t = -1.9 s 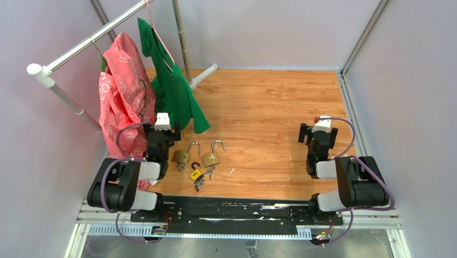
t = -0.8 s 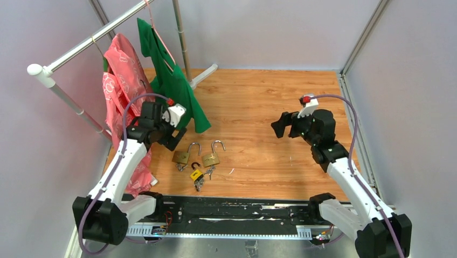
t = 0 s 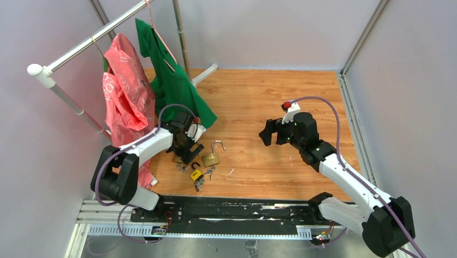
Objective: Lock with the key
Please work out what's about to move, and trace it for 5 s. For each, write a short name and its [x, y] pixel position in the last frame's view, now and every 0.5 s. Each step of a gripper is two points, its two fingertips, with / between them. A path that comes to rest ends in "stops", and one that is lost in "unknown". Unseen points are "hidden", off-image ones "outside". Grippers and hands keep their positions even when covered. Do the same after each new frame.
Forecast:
large brass padlock: [184, 155] [184, 155] [185, 155] [187, 155] [190, 153] [192, 149] [192, 151] [191, 153] [192, 152] [193, 151] [195, 149]
robot's left gripper: [174, 148]/[188, 161] [173, 145]/[192, 151] [170, 154]/[189, 159] [175, 156]/[187, 159] [181, 156]/[192, 160] [184, 151]/[193, 158] [187, 152]/[194, 161] [187, 152]/[194, 162] [186, 138]/[193, 153] [181, 132]/[189, 151] [199, 132]/[201, 156]
robot's right gripper: [260, 133]/[278, 128] [260, 135]/[279, 130] [261, 131]/[280, 126] [263, 129]/[283, 124] [252, 134]/[269, 126] [216, 159]/[221, 142] [204, 153]/[206, 143] [205, 152]/[205, 152] [209, 146]/[209, 145] [215, 146]/[216, 146] [221, 137]/[222, 137]

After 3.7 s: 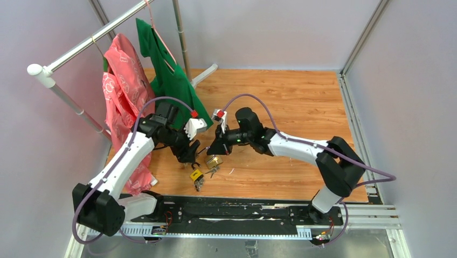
large brass padlock: [191, 153] [193, 152] [194, 150] [195, 149] [197, 147] [198, 146] [199, 144] [200, 143] [202, 141] [203, 140] [204, 138]
robot's left gripper: [188, 149]/[194, 160] [181, 132]/[190, 152] [187, 133]/[192, 156] [207, 125]/[210, 147] [216, 137]/[217, 149] [219, 143]/[219, 147] [219, 138]/[221, 141] [219, 137]/[220, 141] [219, 137]/[220, 141] [219, 140]/[220, 144] [220, 141]/[220, 145]
robot's right gripper: [207, 152]/[207, 151] [214, 144]/[214, 144] [217, 145]/[217, 144] [223, 136]/[223, 136] [221, 137]/[221, 137] [221, 143]/[222, 122] [230, 126]/[234, 108] [223, 124]/[225, 114] [222, 123]/[222, 123] [222, 127]/[222, 127] [223, 129]/[223, 129]

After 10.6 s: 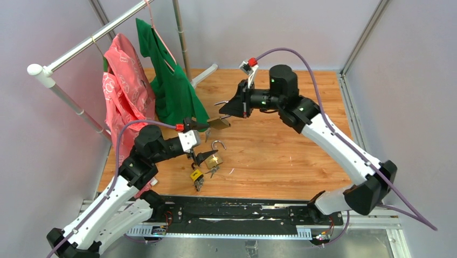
large brass padlock: [218, 121] [219, 123] [219, 126] [219, 128] [219, 130] [219, 133] [219, 135] [219, 137] [219, 140] [219, 142] [219, 144]
robot's left gripper: [209, 125]/[218, 149] [205, 117]/[213, 140] [206, 114]/[214, 133] [217, 130]/[218, 133] [216, 145]/[217, 148] [216, 151]/[217, 155] [217, 153]/[217, 157] [216, 150]/[216, 155] [216, 146]/[217, 150] [216, 141]/[217, 145] [217, 147]/[217, 151]
robot's right gripper: [220, 110]/[220, 110] [218, 107]/[218, 107] [217, 110]/[217, 110] [215, 115]/[215, 114] [242, 106]/[250, 90] [237, 144]/[232, 125] [231, 141]/[225, 135] [231, 146]/[231, 144] [237, 148]/[238, 133] [231, 137]/[231, 136] [230, 146]/[230, 128]

